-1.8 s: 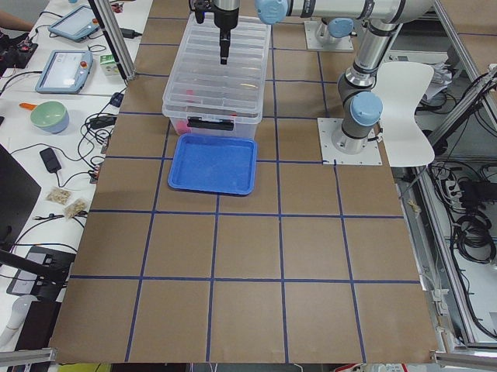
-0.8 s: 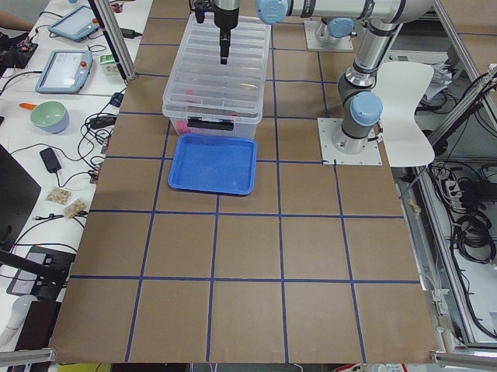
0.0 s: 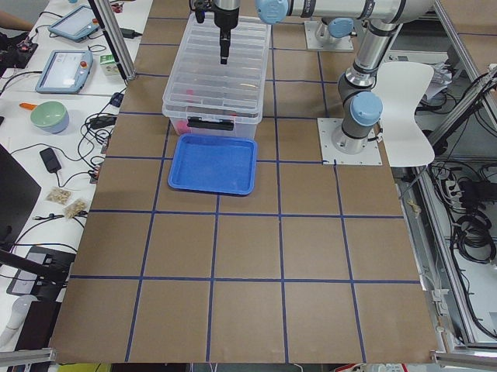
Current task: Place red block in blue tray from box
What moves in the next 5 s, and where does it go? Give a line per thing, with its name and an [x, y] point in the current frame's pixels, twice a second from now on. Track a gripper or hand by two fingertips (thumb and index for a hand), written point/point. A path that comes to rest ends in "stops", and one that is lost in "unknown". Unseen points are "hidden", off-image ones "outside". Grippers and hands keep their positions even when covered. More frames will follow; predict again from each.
clear plastic box lid: [221, 63] [221, 62] [221, 61] [221, 60] [221, 58] [222, 54] [222, 49] [223, 45] [223, 42] stops
robot's right gripper: [233, 2]/outside [227, 12]/[229, 2] [223, 18]/[225, 8] [223, 20]/[225, 10] [222, 17]/[224, 7] [222, 14]/[224, 5] [222, 11]/[223, 1] [222, 7]/outside [223, 5]/outside stops

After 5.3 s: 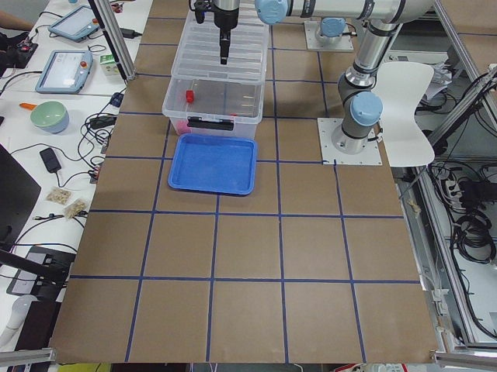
robot's left gripper: [224, 64]/[225, 49] [224, 64]/[225, 49] [224, 69]/[225, 54] [226, 93]/[226, 77] [229, 105]/[230, 90] [229, 111]/[229, 95] [230, 114]/[229, 98] [231, 117]/[230, 101] [232, 120]/[230, 104] [233, 121]/[232, 105] [234, 123]/[233, 107]
robot's right gripper: [224, 1]/outside outside outside outside outside outside stops

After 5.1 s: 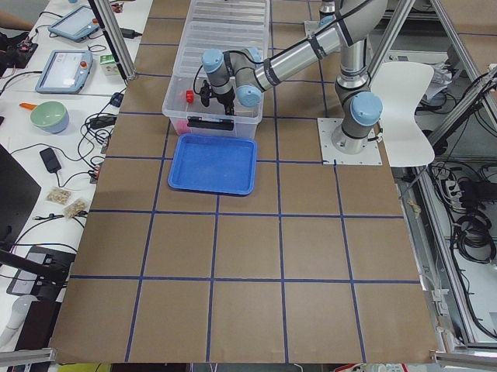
red block: [231, 116] hidden hidden hidden hidden [224, 110] [216, 95] [209, 105] [204, 128] [205, 145] [206, 161]
robot's left gripper: [234, 123]/[233, 108] [236, 124]/[234, 109] [237, 125]/[235, 110] [238, 125]/[236, 113] [237, 122]/[236, 117] [232, 117]/[232, 111] [223, 97]/[223, 92] [218, 107]/[217, 100] [210, 143]/[211, 136] [210, 162]/[211, 155] [212, 169]/[213, 162]
robot's right gripper: [229, 0]/outside outside outside outside outside outside outside outside outside outside [233, 4]/outside

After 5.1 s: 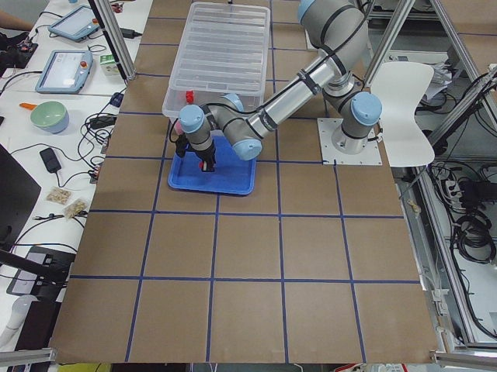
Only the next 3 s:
clear plastic box lid: [223, 47] [222, 52] [221, 57] [220, 62] stops
human hand: [31, 29]/[35, 28] [31, 29]/[35, 28] [31, 29]/[35, 28] [29, 30]/[33, 28] [20, 31]/[27, 30] outside outside
robot's left gripper: [213, 170]/[214, 163] [210, 173]/[212, 156] [209, 156]/[213, 137] [213, 118]/[217, 100] [224, 79]/[228, 64] [228, 64]/[232, 50] [228, 64]/[230, 48]
robot's right gripper: [233, 6]/outside [233, 13]/[233, 2] [233, 18]/[233, 7] [233, 19]/[234, 9] [231, 9]/outside outside outside

